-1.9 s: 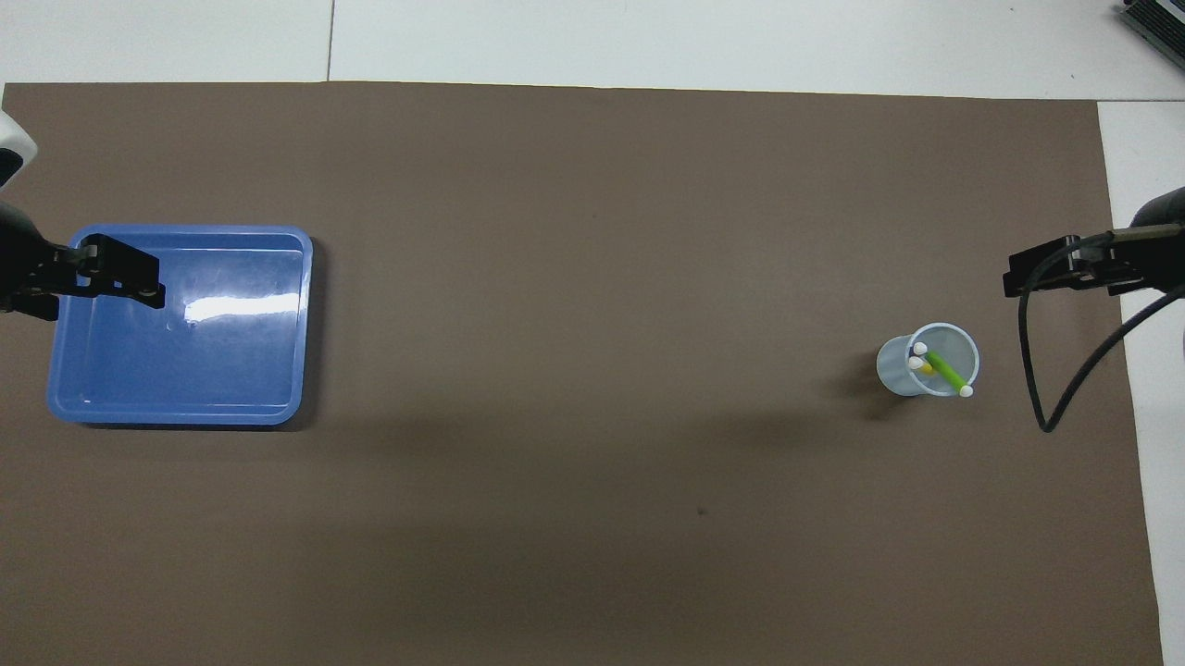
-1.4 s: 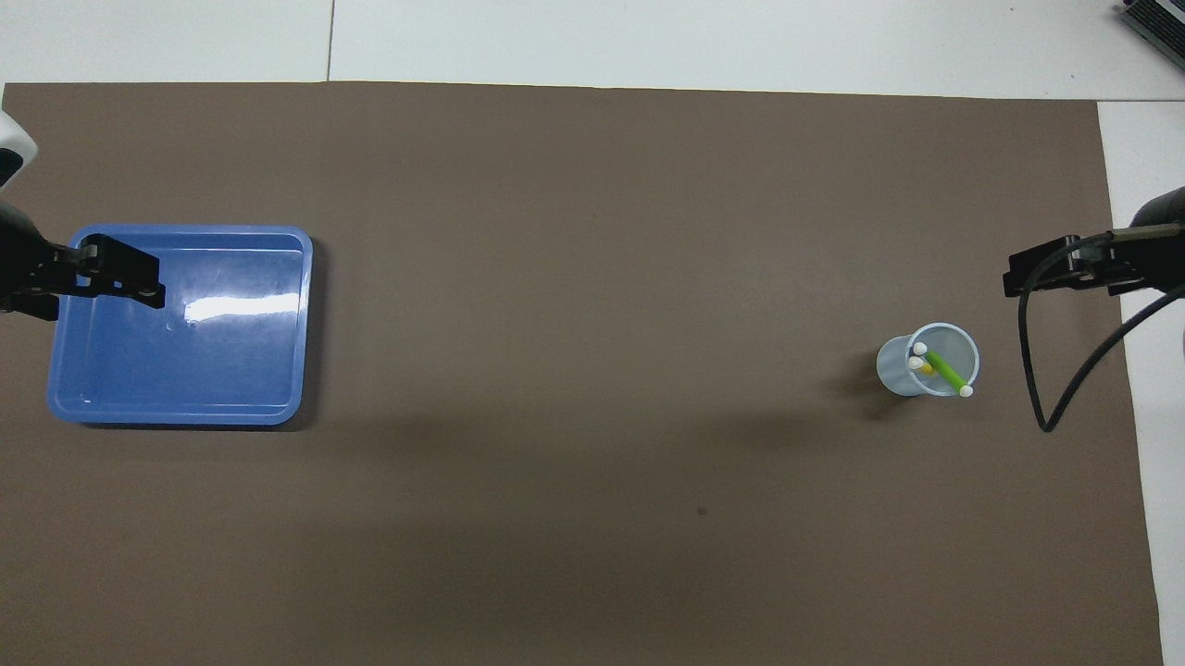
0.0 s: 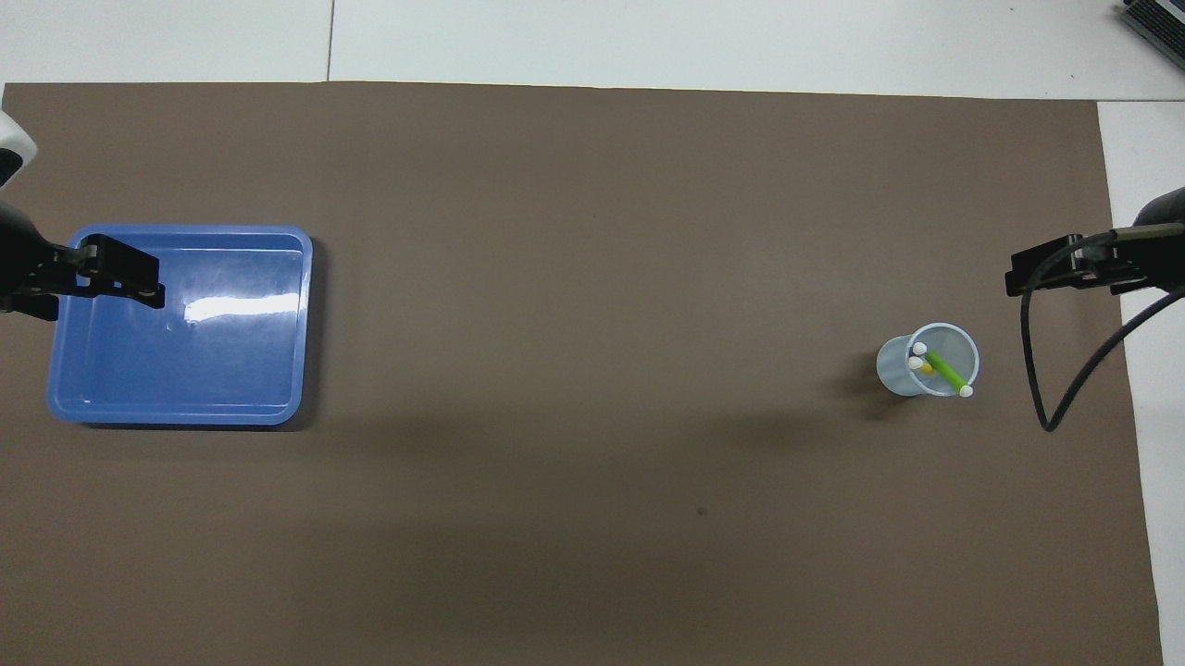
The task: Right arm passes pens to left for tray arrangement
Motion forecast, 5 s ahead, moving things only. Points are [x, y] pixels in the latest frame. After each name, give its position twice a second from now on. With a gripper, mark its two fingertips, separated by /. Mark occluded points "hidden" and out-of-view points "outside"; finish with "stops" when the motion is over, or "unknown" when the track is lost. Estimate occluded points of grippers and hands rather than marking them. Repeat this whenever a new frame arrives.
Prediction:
robot's right gripper: [1114, 282]/[1016, 284] [1109, 282]/[1012, 283] [1077, 291]/[986, 293] [1030, 311]/[946, 314] [1001, 317]/[922, 322] [971, 319]/[896, 325] [956, 340]/[884, 347] [953, 348]/[886, 354] [949, 352]/[885, 359] [941, 354]/[902, 358] [936, 352]/[919, 353]

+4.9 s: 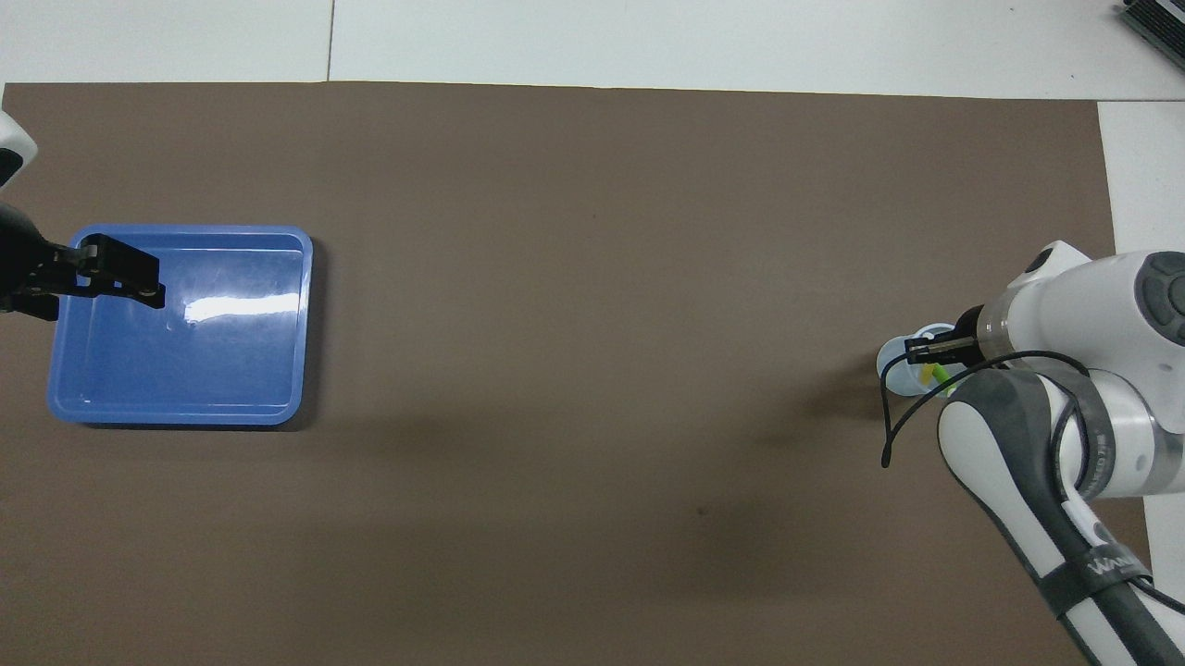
yellow pen: [922, 368] [924, 372] [929, 376] [937, 378] [954, 382] [981, 390] [971, 399] [939, 407] [868, 407] [808, 418] [720, 438]
robot's left gripper: [152, 295]/[51, 308] [152, 295]/[51, 308] [152, 295]/[51, 308] [160, 298]/[58, 310] [167, 286]/[64, 324] [163, 264]/[67, 324] [246, 235]/[187, 326] [272, 288]/[226, 378] [277, 316]/[234, 407] [297, 314]/[278, 409] [411, 311]/[420, 409]
robot's right gripper: [936, 352]/[919, 353] [940, 352]/[924, 354] [945, 362]/[930, 364] [961, 365]/[945, 366] [987, 369]/[971, 370] [1020, 375]/[1003, 377] [1050, 387]/[1032, 389] [988, 394]/[973, 396] [922, 394]/[910, 396] [864, 404]/[854, 407] [768, 420]/[758, 425]

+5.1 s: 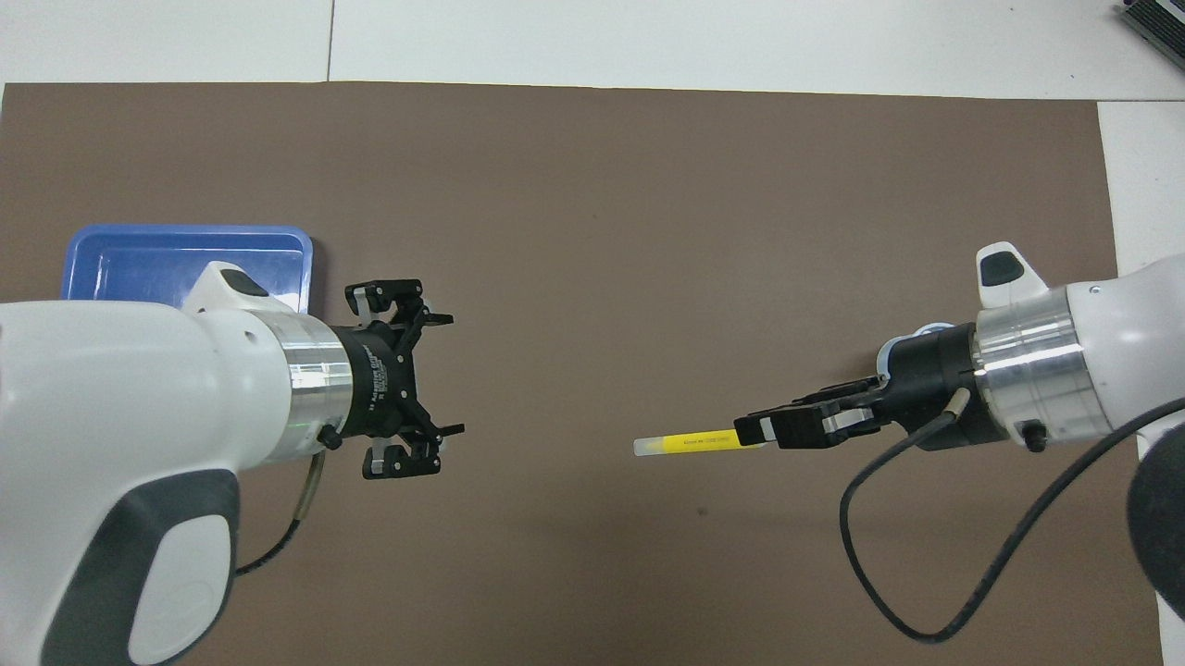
yellow pen: [700, 442] [672, 452] [648, 460] [646, 459] [645, 459] [643, 461] [648, 473] [656, 483] [647, 488] [630, 484] [575, 448]
robot's left gripper: [441, 321]/[452, 420] [518, 370]/[540, 470] [599, 420]/[624, 526] [611, 427]/[639, 533] [631, 428]/[656, 516] [647, 445]/[666, 520] [648, 451]/[664, 518] [640, 463]/[649, 504] [639, 472]/[644, 493] [637, 471]/[642, 491] [590, 430]/[594, 450]
robot's right gripper: [754, 427]/[744, 432] [729, 438]/[720, 443] [703, 443]/[693, 450] [703, 445]/[694, 451] [703, 445]/[694, 452] [699, 446]/[690, 452] [699, 446]/[690, 452] [699, 446]/[690, 453] [696, 449]/[695, 449] [695, 449]/[694, 449] [758, 429]/[724, 451]

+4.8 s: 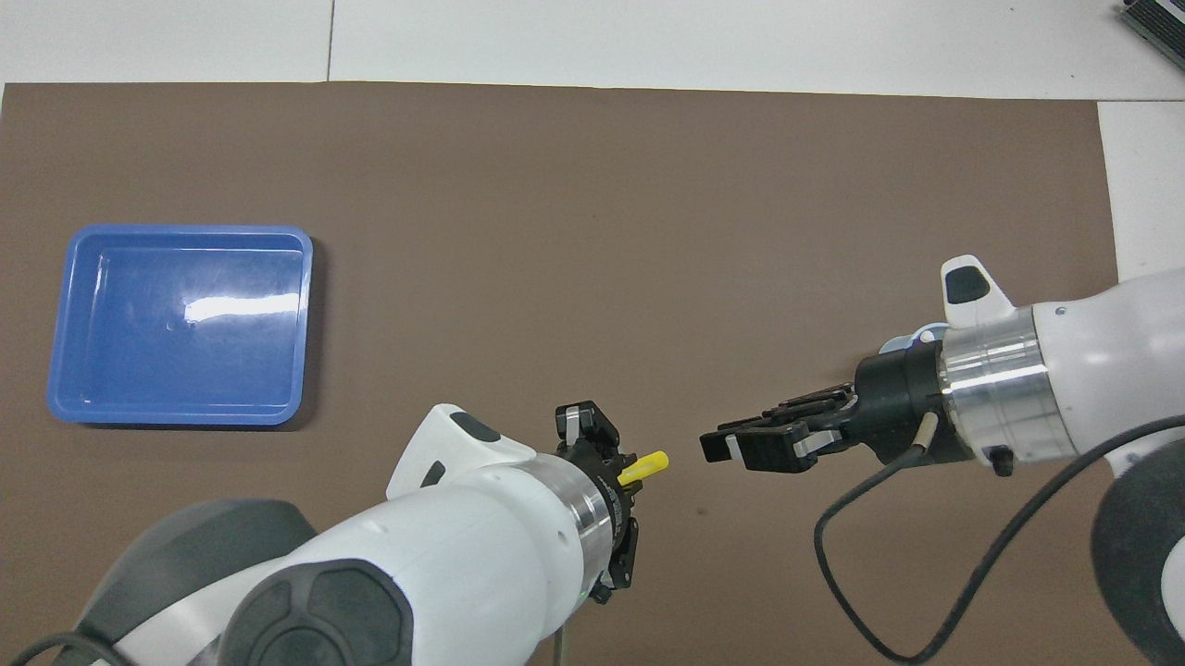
yellow pen: [622, 477] [513, 412] [351, 377] [187, 367] [108, 361] [88, 346] [92, 342] [97, 333] [96, 336] [97, 355] [109, 355]
robot's left gripper: [626, 459]/[630, 480] [525, 396]/[528, 415] [370, 359]/[368, 377] [160, 349]/[151, 365] [113, 354]/[98, 363] [76, 335]/[59, 339] [96, 331]/[80, 334] [101, 325]/[86, 328] [96, 317]/[81, 319] [98, 354]/[83, 356] [99, 351]/[84, 354]
robot's right gripper: [724, 439]/[710, 448] [804, 417]/[754, 448] [866, 397]/[810, 429] [942, 371]/[870, 408] [973, 348]/[899, 387] [991, 323]/[919, 361] [982, 304]/[913, 338] [979, 307]/[906, 331] [976, 306]/[903, 328] [981, 306]/[908, 328] [992, 305]/[918, 325]

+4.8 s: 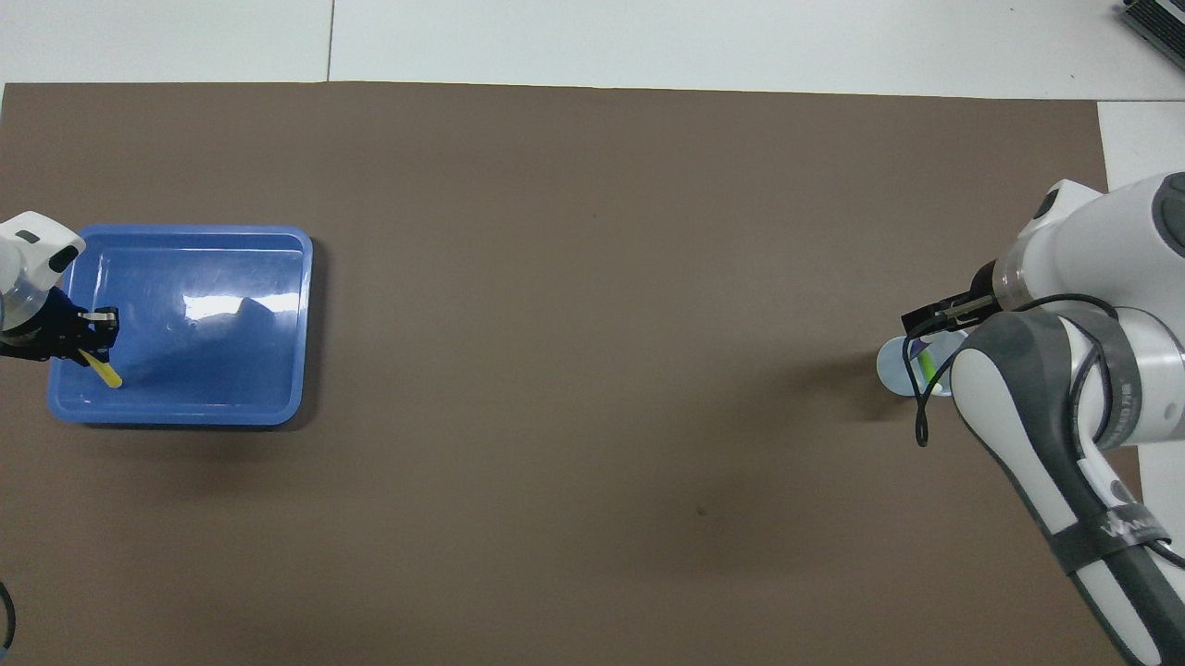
yellow pen: [98, 364] [122, 343] [133, 333] [133, 333] [133, 333] [133, 333] hidden hidden hidden hidden hidden
robot's left gripper: [98, 354]/[82, 357] [129, 337]/[97, 344] [152, 322]/[80, 337] [157, 297]/[87, 321] [239, 287]/[171, 326] [336, 266]/[278, 329] [431, 273]/[388, 362] [527, 285]/[496, 388] [488, 302]/[462, 401] [482, 318]/[457, 416] [479, 316]/[454, 414]
robot's right gripper: [992, 305]/[918, 326] [992, 305]/[918, 325] [994, 305]/[919, 325] [994, 305]/[920, 325] [992, 306]/[918, 327] [975, 316]/[904, 336] [959, 322]/[895, 339] [951, 325]/[900, 338] [951, 335]/[906, 347] [947, 334]/[910, 343] [939, 334]/[919, 339]

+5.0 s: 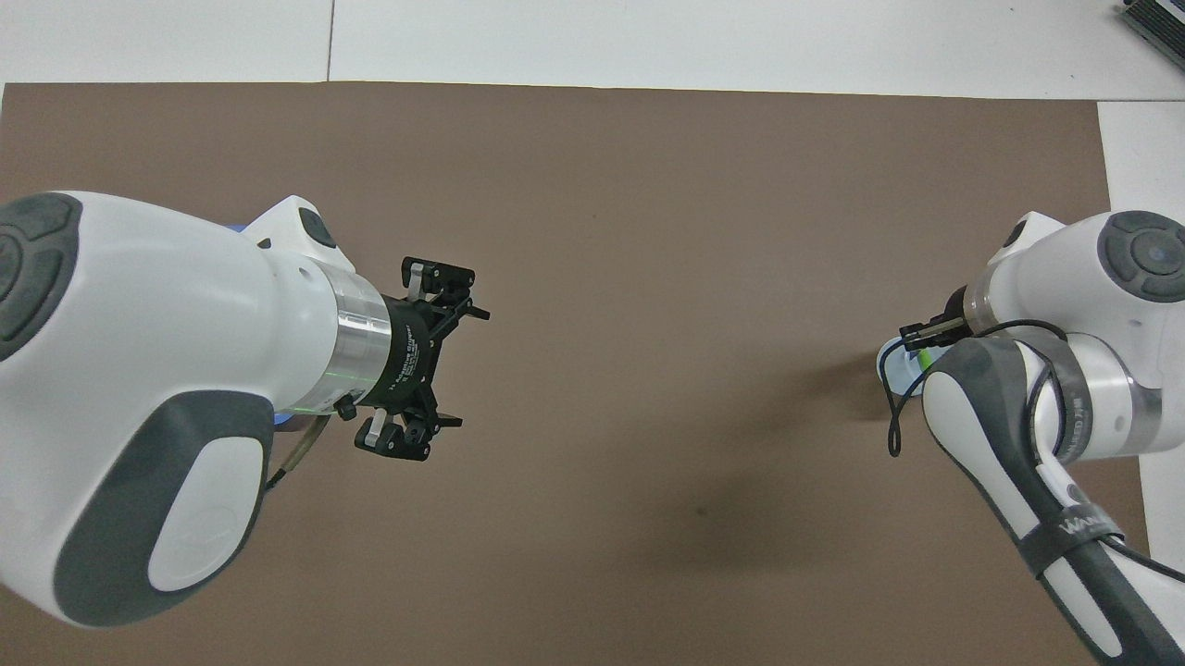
purple pen: [916, 350] [916, 350] [923, 351] [939, 352] [956, 353] [929, 356] [863, 361] [797, 366] [709, 367] [649, 367] [630, 370]
robot's left gripper: [477, 315]/[452, 413] [465, 311]/[443, 408] [464, 317]/[441, 414] [464, 318]/[441, 414] [464, 318]/[441, 415] [464, 318]/[441, 415] [458, 317]/[436, 414] [457, 320]/[437, 417] [461, 317]/[472, 415] [537, 348]/[581, 441] [600, 324]/[652, 421]
robot's right gripper: [937, 334]/[920, 339] [936, 335]/[923, 338] [946, 334]/[933, 337] [966, 330]/[952, 333] [993, 331]/[977, 334] [982, 337]/[967, 340] [907, 348]/[894, 348] [848, 349]/[837, 345] [761, 354]/[751, 346] [703, 357]/[693, 346] [680, 363]/[669, 353]

